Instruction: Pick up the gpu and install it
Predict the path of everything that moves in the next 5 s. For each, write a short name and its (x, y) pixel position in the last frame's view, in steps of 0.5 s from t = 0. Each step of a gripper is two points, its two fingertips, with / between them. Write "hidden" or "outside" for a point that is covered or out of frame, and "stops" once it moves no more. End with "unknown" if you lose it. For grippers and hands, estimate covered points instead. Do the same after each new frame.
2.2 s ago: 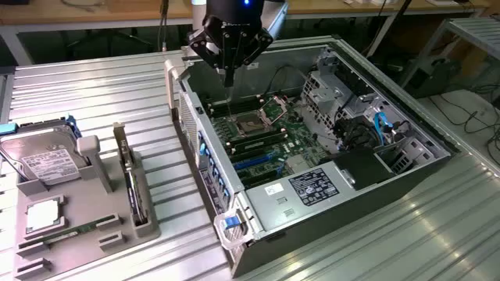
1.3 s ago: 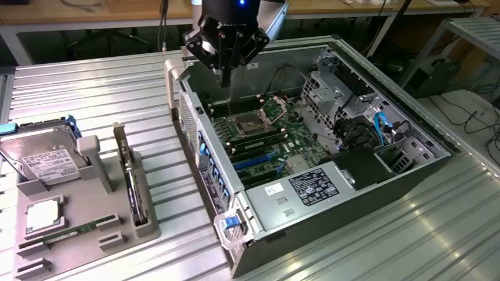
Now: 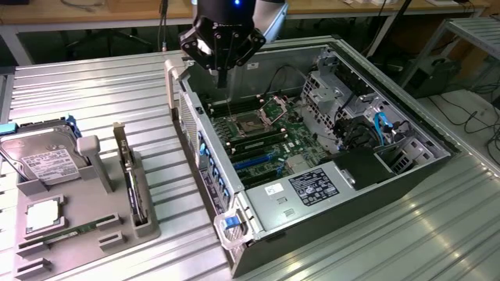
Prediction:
gripper: (221, 85)/(220, 85) (220, 85)/(219, 85) (219, 85)/(218, 85) (218, 85)/(217, 85) (216, 85)/(216, 85) (215, 85)/(215, 85) (214, 86)/(214, 86) (213, 86)/(213, 86) (211, 86)/(211, 86) stops

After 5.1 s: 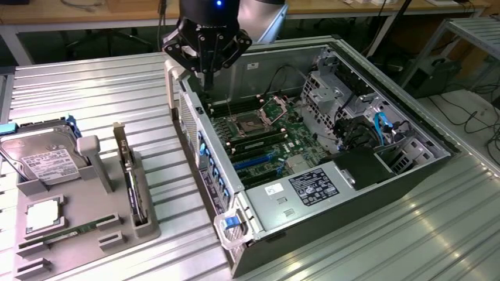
gripper: (208, 87)/(207, 87) (206, 88)/(205, 88) (203, 88)/(203, 88) (200, 89)/(200, 89) (198, 89)/(197, 89) (195, 90)/(195, 90) (192, 91)/(191, 91) (189, 91)/(188, 91) (185, 92)/(185, 92) (182, 93)/(182, 93) (179, 93)/(179, 94)

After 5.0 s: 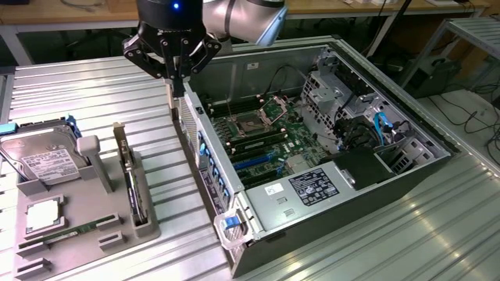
gripper: (179, 93)/(179, 94) (175, 94)/(174, 95) (170, 97)/(169, 98) (166, 99)/(166, 99) (162, 101)/(162, 102) (158, 103)/(157, 103) (151, 105)/(151, 106) (143, 107)/(142, 108) (132, 110)/(132, 110) (123, 112)/(123, 112) (115, 114)/(114, 114)

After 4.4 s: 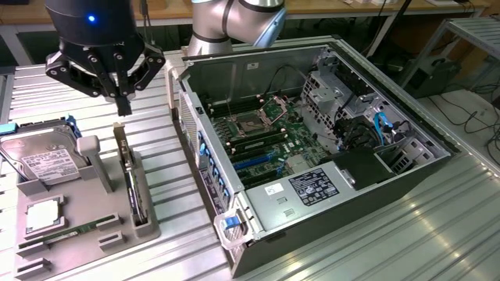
gripper: (125, 112)/(124, 112) (116, 114)/(116, 114) (111, 115)/(111, 115) (111, 115)/(111, 115) (111, 115)/(111, 115) (115, 114)/(107, 116) (123, 113)/(98, 117) (131, 110)/(89, 117) stops

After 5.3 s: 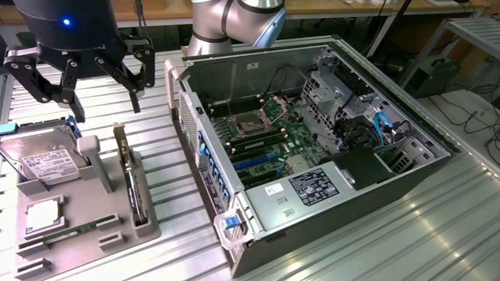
gripper: (133, 110)/(86, 118) (135, 111)/(85, 121) (136, 117)/(87, 127) (138, 122)/(89, 133) (137, 124)/(89, 134) (137, 124)/(89, 134) (138, 124)/(89, 134) (138, 126)/(90, 137) (140, 132)/(92, 142) (141, 138)/(95, 149) (142, 142)/(97, 153)

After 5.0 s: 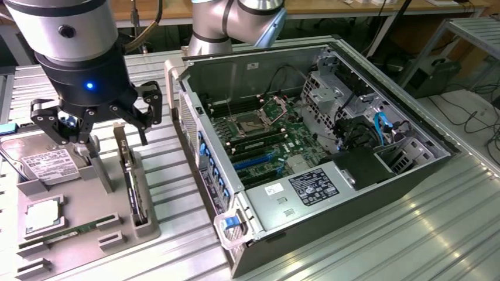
gripper: (142, 142)/(97, 153) (143, 146)/(99, 157) (144, 150)/(101, 161) (145, 154)/(103, 165) (146, 157)/(104, 168) (146, 161)/(105, 173) (148, 167)/(107, 179) (149, 172)/(110, 184) (150, 176)/(112, 188) (151, 178)/(113, 190) (151, 180)/(114, 192)

